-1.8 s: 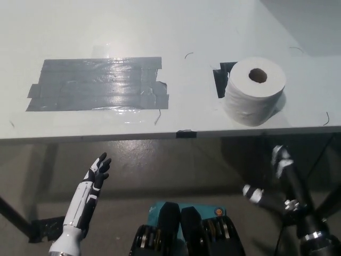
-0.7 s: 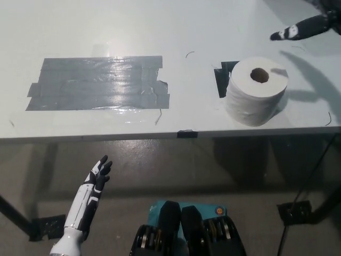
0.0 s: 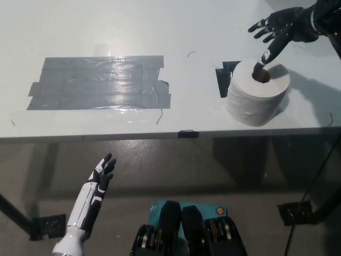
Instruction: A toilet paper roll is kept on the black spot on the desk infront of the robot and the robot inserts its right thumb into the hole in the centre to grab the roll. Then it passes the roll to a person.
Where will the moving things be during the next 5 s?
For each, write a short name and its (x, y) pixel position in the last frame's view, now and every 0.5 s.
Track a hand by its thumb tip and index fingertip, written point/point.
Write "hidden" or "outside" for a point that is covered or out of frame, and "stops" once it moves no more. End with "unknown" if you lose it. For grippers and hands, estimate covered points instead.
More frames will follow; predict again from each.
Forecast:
white toilet paper roll: (255, 92) (255, 92) (255, 92) (255, 92) (255, 92) (255, 92) (255, 92) (255, 91) (253, 89) (256, 83) (262, 76)
left robot hand: (111, 175)/(110, 154) (112, 174)/(111, 153) (112, 174)/(111, 153) (112, 172)/(111, 151) (112, 170)/(111, 150) (112, 169)/(111, 149) (112, 169)/(111, 148) (113, 166)/(112, 146) (114, 162)/(112, 142) (114, 159)/(113, 138) (115, 159)/(114, 138)
right robot hand: (255, 73)/(249, 30) (256, 70)/(249, 29) (256, 69)/(250, 29) (261, 71)/(254, 33) (267, 72)/(256, 38) (262, 77)/(252, 44) (258, 80)/(249, 50) (256, 80)/(246, 54) (256, 77)/(247, 57) (265, 73)/(261, 55) (274, 74)/(271, 56)

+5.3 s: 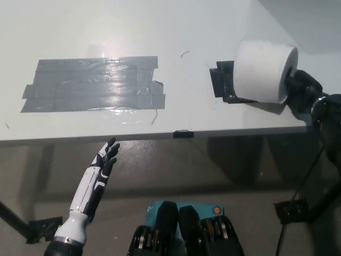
white toilet paper roll: (264, 72) (239, 51) (225, 26) (207, 11) (212, 19) (222, 14) (214, 18) (201, 37) hidden hidden hidden
left robot hand: (115, 159)/(114, 139) (115, 157)/(114, 137) (116, 156)/(115, 135) (117, 156)/(116, 135) (118, 154)/(118, 133) (120, 150)/(119, 130) (121, 147)/(120, 127) (122, 145)/(121, 124) (123, 143)/(122, 122) (123, 143)/(123, 123) (121, 149)/(121, 129)
right robot hand: (277, 76)/(272, 60) (249, 66)/(258, 45) (233, 41)/(245, 21) (216, 26)/(227, 7) (226, 23)/(226, 3) (239, 15)/(238, 0) (230, 21)/(236, 4) (212, 39)/(223, 10) (210, 23)/(224, 1) (232, 4)/(266, 0) (240, 113)/(261, 56)
human hand: outside outside outside (159, 35)/(168, 86) (161, 13)/(167, 71) (175, 3)/(178, 57) (186, 1)/(182, 46) (189, 4)/(177, 56) outside outside outside

